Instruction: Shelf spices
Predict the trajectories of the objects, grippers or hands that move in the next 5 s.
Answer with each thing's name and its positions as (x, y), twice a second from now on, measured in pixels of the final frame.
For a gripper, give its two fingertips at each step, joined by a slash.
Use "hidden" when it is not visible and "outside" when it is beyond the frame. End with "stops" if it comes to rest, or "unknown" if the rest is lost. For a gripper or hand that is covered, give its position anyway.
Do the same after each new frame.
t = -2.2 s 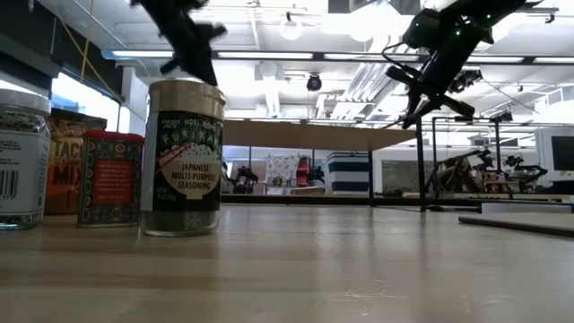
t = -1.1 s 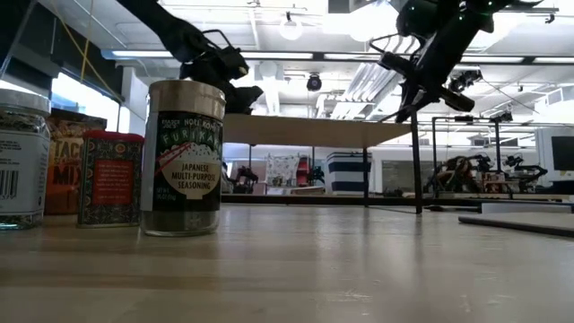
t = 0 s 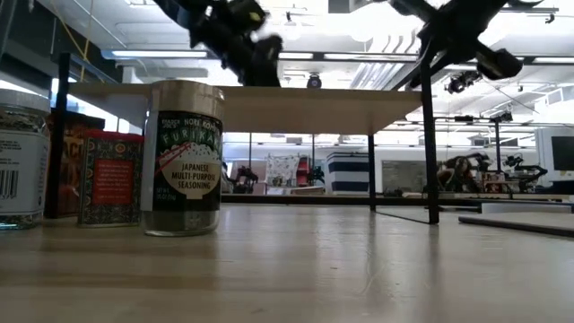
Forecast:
furikake seasoning jar: (183, 159) (183, 159) (183, 159) (183, 159) (183, 159) (183, 159) (191, 158) (231, 155) (365, 149) (561, 142) (561, 142)
robot's left gripper: (290, 102)/(290, 102) outside outside outside outside outside outside outside outside outside outside
robot's right gripper: (409, 89)/(409, 89) (398, 42)/(398, 42) outside outside outside outside (139, 74)/(139, 74) (178, 116)/(178, 116) (322, 129)/(322, 129) (205, 42)/(205, 42) outside

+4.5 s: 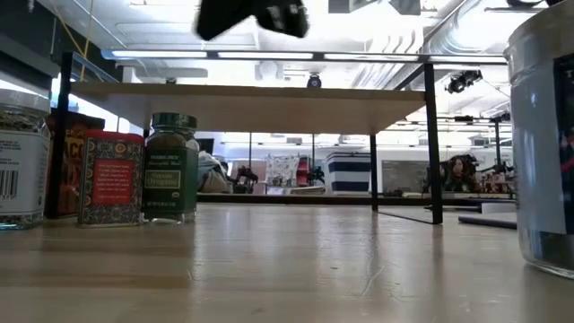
wooden shelf with black frame: (246, 133) (246, 133) (246, 133) (246, 133) (259, 131) (271, 125) (277, 118) (276, 116) (268, 120) (271, 125) (273, 127)
white-lidded bagel seasoning jar: (13, 160) (13, 160) (13, 160) (15, 159) (21, 154) (22, 147) (18, 141) (13, 136) stops
taco seasoning packet: (70, 162) (70, 162) (70, 162) (70, 162) hidden hidden (56, 207) stops
red smoked paprika tin: (111, 179) (111, 179) (111, 179) (111, 179) (111, 179) (114, 179) (122, 179) (135, 179) stops
green oregano jar: (170, 169) (170, 169) (170, 169) (170, 169) (170, 169) (173, 169) (180, 169) (192, 169) stops
robot's left gripper: outside outside outside outside (12, 150)/(12, 150) (12, 124)/(12, 124) (53, 129)/(53, 129) (13, 117)/(13, 117) (12, 138)/(12, 138) outside outside
robot's right gripper: (205, 42)/(205, 42) outside outside outside outside outside stops

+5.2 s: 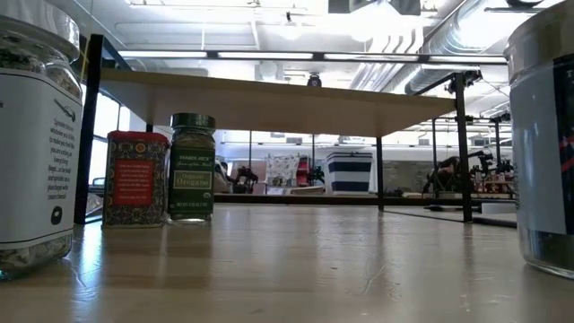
white-lidded bagel seasoning jar: (13, 136) (23, 133) (314, 147) (361, 150) (399, 153) (421, 153) (479, 153) (569, 154) stops
robot's left gripper: outside outside (266, 89)/(266, 89) outside outside outside outside outside outside (65, 27)/outside (60, 133)/(45, 123)
robot's right gripper: outside outside outside outside outside (308, 65)/(308, 65) (371, 98)/(371, 98) (449, 101)/(449, 101) (360, 48)/(360, 48) (351, 52)/(351, 52) (335, 69)/(335, 69)

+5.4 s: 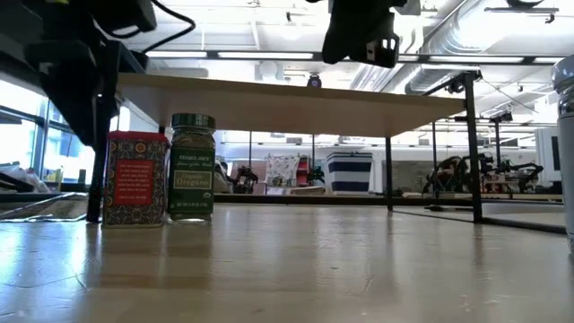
wooden shelf with black frame: (284, 128) (308, 132) (317, 134) (317, 134) (321, 134) (323, 134) (324, 134) (326, 134) stops
taco seasoning packet: (56, 207) (56, 207) (56, 207) (56, 207) (56, 207) (56, 207) (56, 207) (56, 207) (56, 207) (63, 207) (78, 180)
red smoked paprika tin: (135, 179) (145, 179) (149, 179) (149, 179) (151, 179) stops
green oregano jar: (192, 169) (204, 169) (209, 170) (209, 170) (213, 170) (216, 170) stops
robot's left gripper: (93, 165)/(80, 158) (147, 158)/(145, 148) (132, 138)/(125, 127) (88, 163)/(69, 154) (108, 189)/(101, 186) (88, 198)/(79, 197) (113, 169)/(110, 164) (62, 167)/(64, 165) (55, 198)/(56, 195) (73, 211)/(72, 208) (87, 191)/(88, 191)
robot's right gripper: (326, 63)/(326, 63) (320, 66)/(320, 66) (310, 58)/(310, 58) (309, 58)/(309, 58) (306, 62)/(306, 62) (305, 62)/(305, 62) (304, 63)/(304, 63) (303, 64)/(303, 64) (297, 60)/(297, 60) stops

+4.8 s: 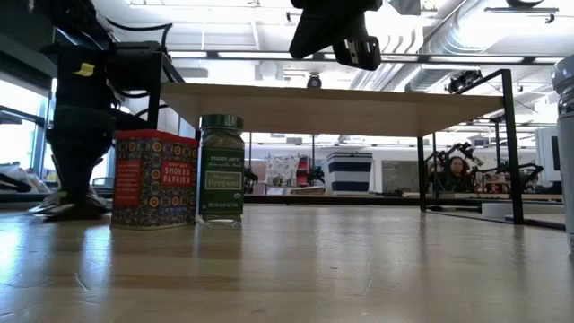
taco seasoning packet: (72, 205) (88, 143) (118, 27) hidden hidden hidden hidden hidden hidden hidden hidden
robot's left gripper: (75, 209)/(76, 208) (90, 143)/(91, 142) (120, 37)/(121, 35) outside outside outside outside outside outside outside outside
robot's right gripper: (294, 58)/(294, 58) (276, 34)/(276, 34) outside outside outside outside outside outside outside outside outside

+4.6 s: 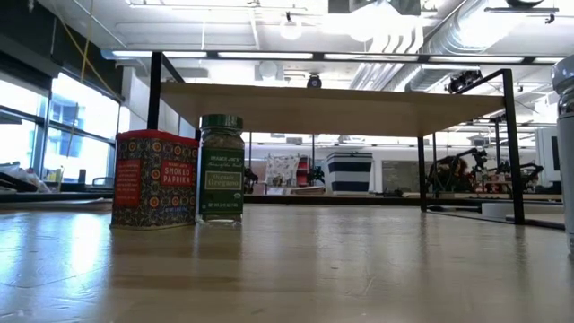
taco seasoning packet: hidden hidden hidden (564, 135) (557, 152) (554, 161) (556, 162) stops
robot's right gripper: outside outside outside outside (568, 117)/(571, 120) (560, 109)/(566, 118) (564, 69)/(568, 76) (498, 16)/(505, 26) outside (316, 15)/(316, 15) (342, 14)/(342, 14)

